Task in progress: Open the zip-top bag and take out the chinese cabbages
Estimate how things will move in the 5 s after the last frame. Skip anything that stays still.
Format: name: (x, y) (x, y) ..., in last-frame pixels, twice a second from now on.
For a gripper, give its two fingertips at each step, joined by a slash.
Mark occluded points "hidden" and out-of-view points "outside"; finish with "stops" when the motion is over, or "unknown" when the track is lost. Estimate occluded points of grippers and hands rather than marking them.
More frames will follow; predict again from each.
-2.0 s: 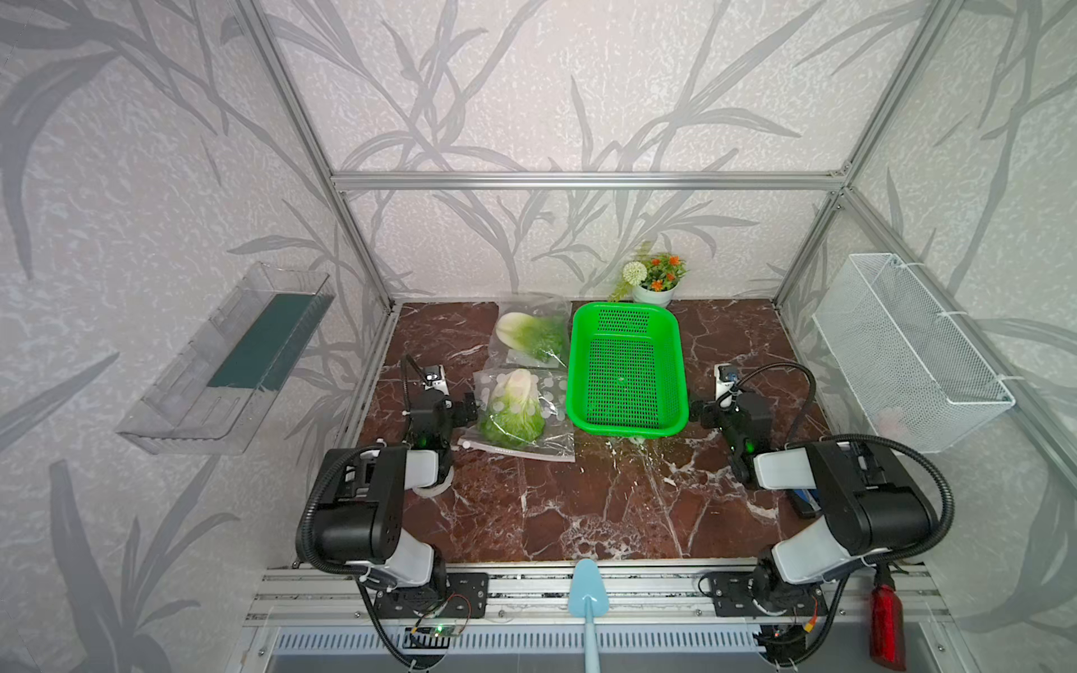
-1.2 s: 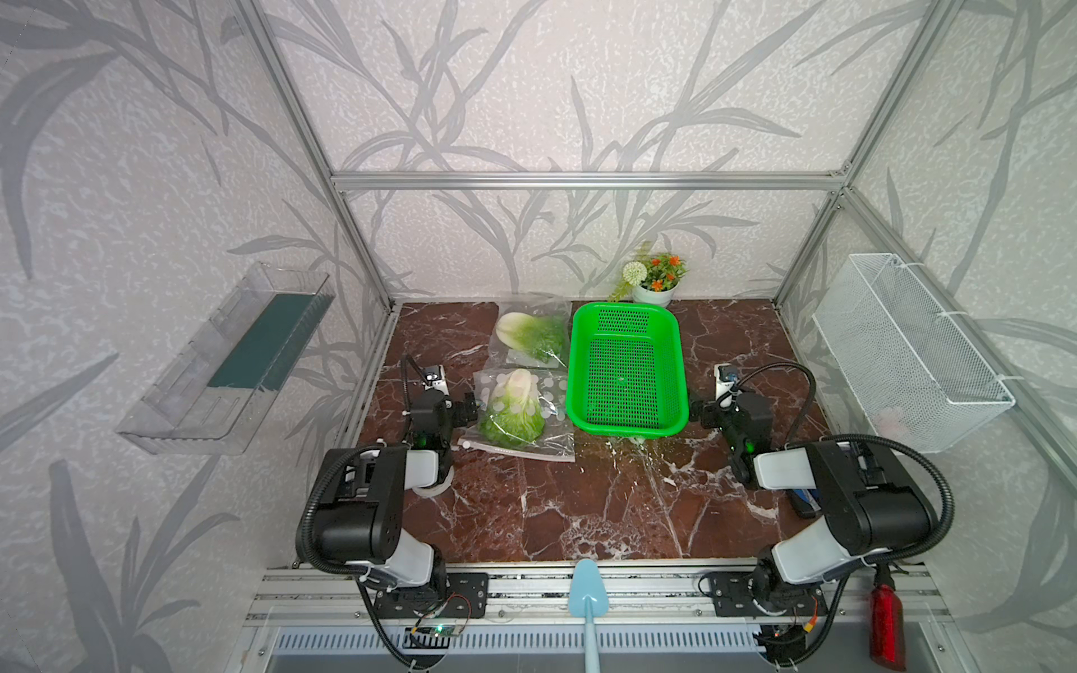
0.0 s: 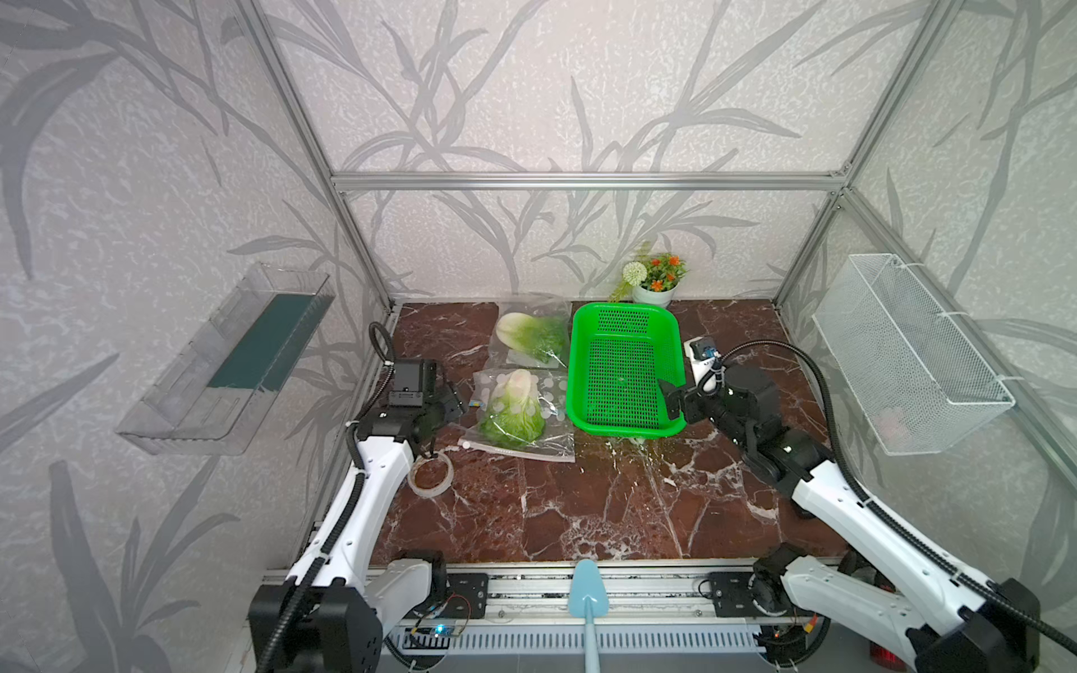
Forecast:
robot's left gripper: (428, 415)/(458, 398) (441, 445)/(465, 423) (453, 433)/(472, 417) (470, 431)/(481, 421) (479, 440)/(488, 431) (462, 457)/(474, 443) (470, 455)/(479, 443) (475, 457)/(486, 445) (485, 441)/(488, 438) (489, 416)/(490, 415) (493, 395)/(493, 394)
robot's right gripper: (661, 380)/(705, 363) (631, 397)/(672, 370) (626, 401)/(664, 371) (625, 400)/(662, 367) (625, 398)/(662, 366) (622, 398)/(658, 365) (621, 398)/(657, 365) (617, 401)/(652, 367) (617, 401)/(652, 367) (605, 413)/(638, 377) (551, 468)/(575, 424)

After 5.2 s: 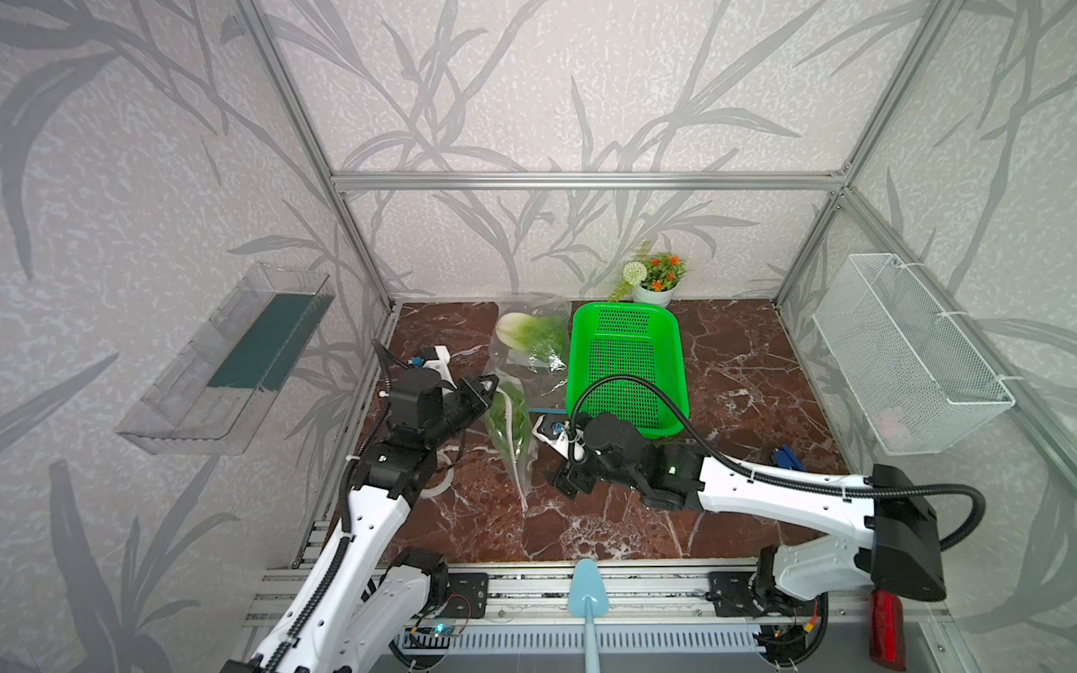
clear zip-top bag with pink zipper: (512, 431) (522, 421) (522, 418) (522, 416) (525, 414) (540, 427) (555, 424) (577, 461) (582, 470) (582, 474) (582, 480)
chinese cabbage: (510, 417) (518, 412) (519, 413) (520, 414) (523, 410) (533, 422) (552, 412) (569, 458) (572, 466) stops
robot's left gripper: (495, 379)/(496, 378) (494, 373)/(495, 372) (496, 369)/(497, 368) (503, 364)/(503, 363) (505, 363)/(505, 362) (489, 360)/(507, 344) (477, 357)/(512, 356) (524, 347)/(544, 356) (560, 369)/(566, 385) (561, 382)/(569, 392) (565, 382)/(575, 404)
robot's right gripper: (540, 468)/(562, 425) (523, 449)/(549, 400) (521, 463)/(547, 414) (532, 455)/(557, 415) (547, 441)/(550, 435) (564, 427)/(565, 425) (579, 424)/(580, 421) (592, 451)/(592, 448) stops

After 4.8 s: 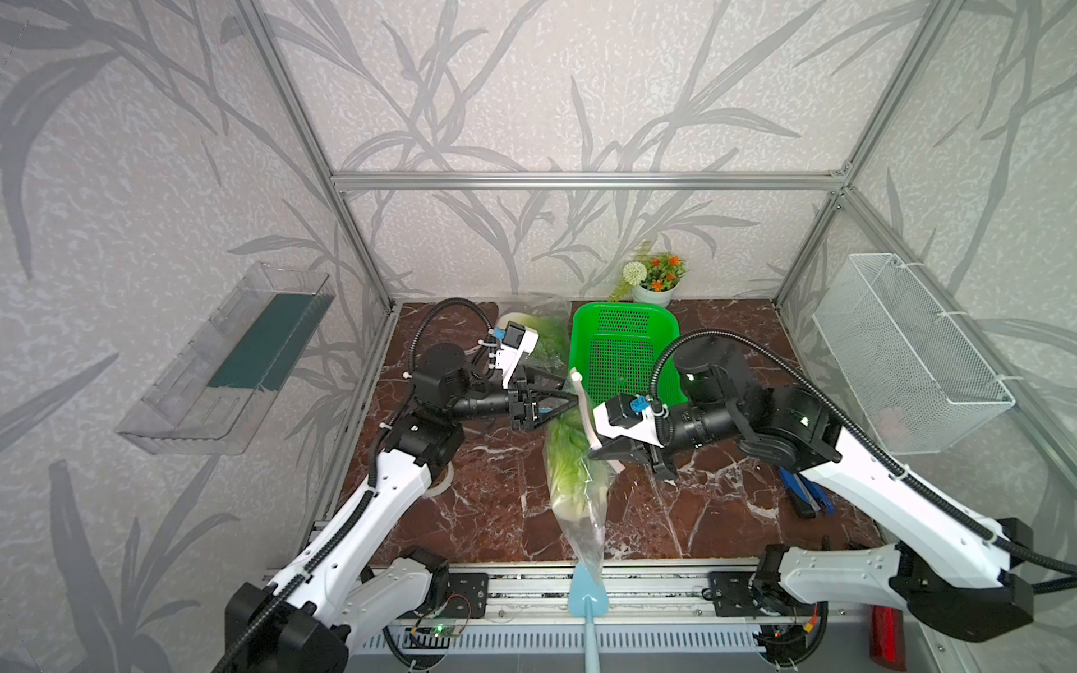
clear zip-top bag with pink zipper: (581, 473) (586, 493) (584, 495) (579, 493) (579, 491) (561, 444) (554, 433) (558, 438) stops
chinese cabbage: (572, 466) (576, 486) (574, 486) (569, 486) (570, 485) (550, 437) (545, 429) (550, 434) stops
robot's left gripper: (569, 383)/(576, 399) (571, 381)/(579, 402) (574, 393)/(576, 403) (566, 405)/(566, 408) (562, 400)/(562, 400) (551, 379)/(551, 379) (553, 386)/(553, 386) (551, 387)/(551, 387) (550, 384)/(550, 384) (549, 383)/(549, 383) (529, 379)/(547, 381)
robot's right gripper: (591, 456)/(591, 454) (598, 470)/(596, 467) (599, 475)/(598, 472) (594, 469)/(594, 466) (591, 465)/(591, 462) (576, 454)/(581, 420) (566, 420)/(583, 379) (551, 402)/(560, 381) (546, 403)/(550, 392) (545, 398)/(547, 393) (542, 404)/(544, 398)

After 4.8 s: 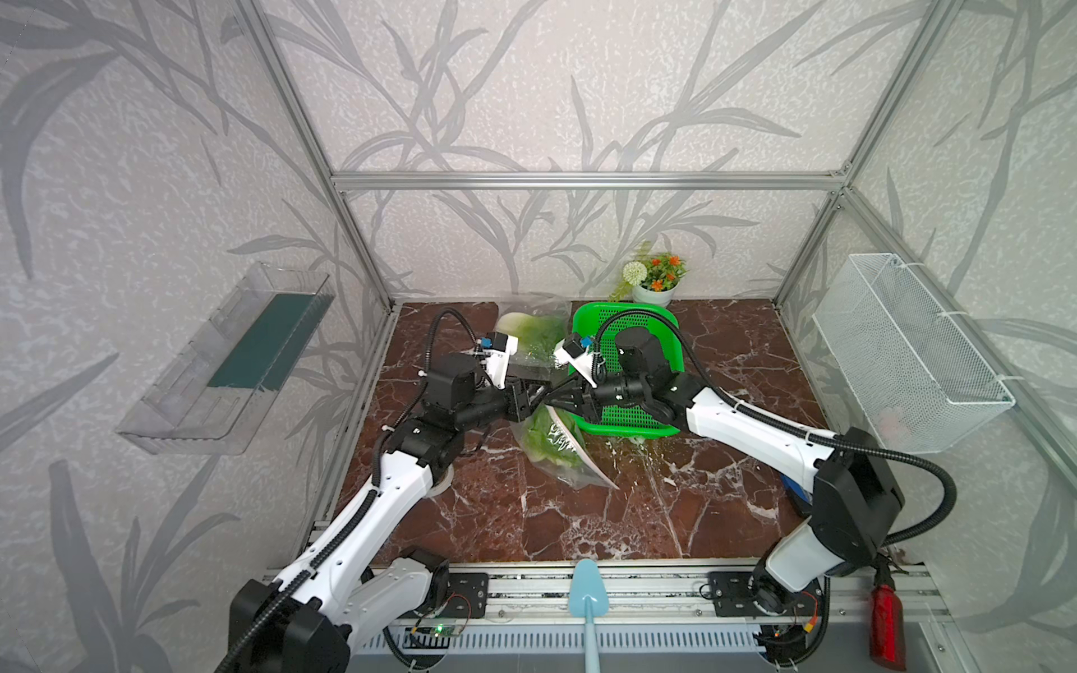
robot's left gripper: (540, 383)/(550, 384) (518, 372)/(534, 375) (534, 380)/(545, 388) (533, 387)/(544, 396) (540, 391)/(546, 394) (542, 392)/(546, 394) stops
robot's right gripper: (544, 401)/(546, 396) (544, 404)/(547, 398) (547, 405)/(549, 398) (546, 405)/(548, 398) (546, 405)/(548, 398) (546, 405)/(548, 398) (546, 405)/(548, 399) (543, 415)/(550, 391) (563, 389)/(565, 373) (556, 403)/(552, 393) (546, 401)/(544, 396)

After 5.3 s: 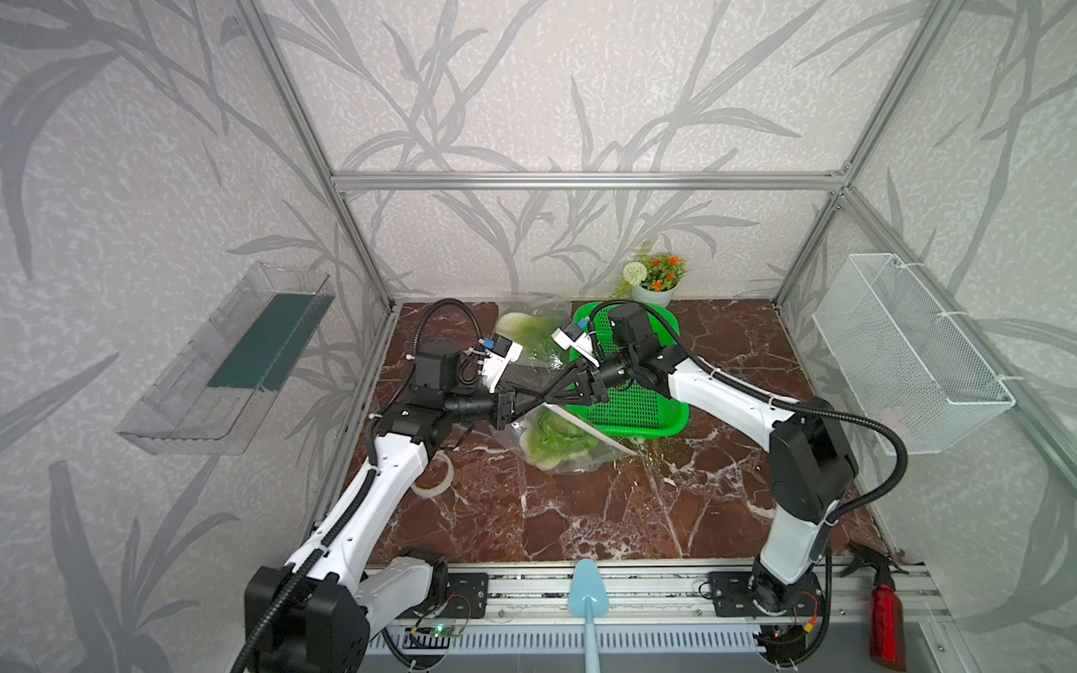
robot's left gripper: (544, 398)/(544, 398) (544, 397)/(544, 397) (543, 397)/(543, 397) (539, 396)/(539, 396) (535, 392)/(535, 392) (524, 381)/(524, 381) (529, 384)/(540, 388) (540, 403)/(547, 407) (547, 411)/(547, 411) (541, 404)/(541, 404) (528, 394)/(528, 394)
robot's right gripper: (546, 401)/(543, 396) (547, 406)/(546, 402) (547, 405)/(546, 403) (550, 412)/(550, 410) (559, 421)/(559, 419) (571, 434)/(571, 432) (572, 432)/(572, 430) (570, 427)/(570, 425) (570, 429)/(570, 426) (571, 429)/(571, 426) (578, 436)/(578, 433)

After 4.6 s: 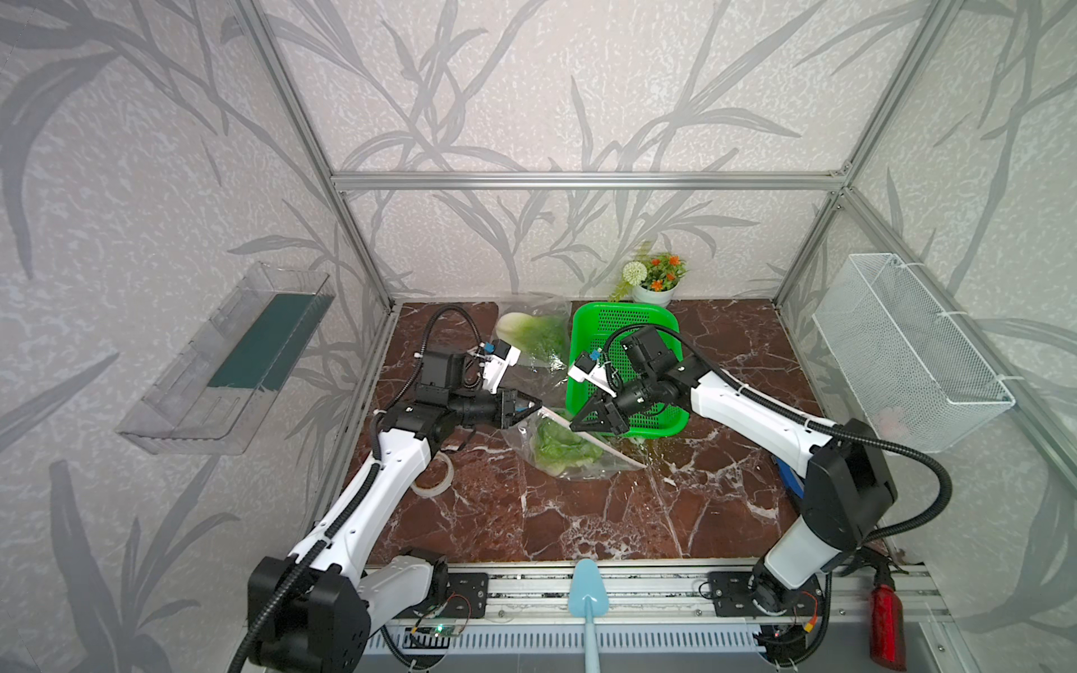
clear zip-top bag with pink zipper: (569, 444) (563, 439) (556, 435) (552, 434) (553, 434) (550, 434) (544, 437) (549, 448) stops
chinese cabbage: (565, 446) (556, 441) (548, 437) (545, 435) (544, 434) (540, 434) (534, 438) (539, 451) stops
robot's left gripper: (540, 403)/(540, 403) (525, 393)/(525, 393) (512, 386)/(512, 386) (509, 384)/(509, 384) (508, 385)/(508, 385) (508, 385)/(508, 385) (517, 408)/(517, 408) (518, 427)/(518, 427) (526, 430)/(526, 430) stops
robot's right gripper: (571, 429)/(571, 427) (579, 437)/(580, 435) (595, 445)/(596, 442) (606, 451)/(607, 448) (610, 452)/(611, 449) (610, 465)/(620, 441) (596, 434)/(606, 420) (611, 453)/(626, 454) (592, 445)/(609, 456) (583, 438)/(597, 451) (578, 436)/(590, 449)

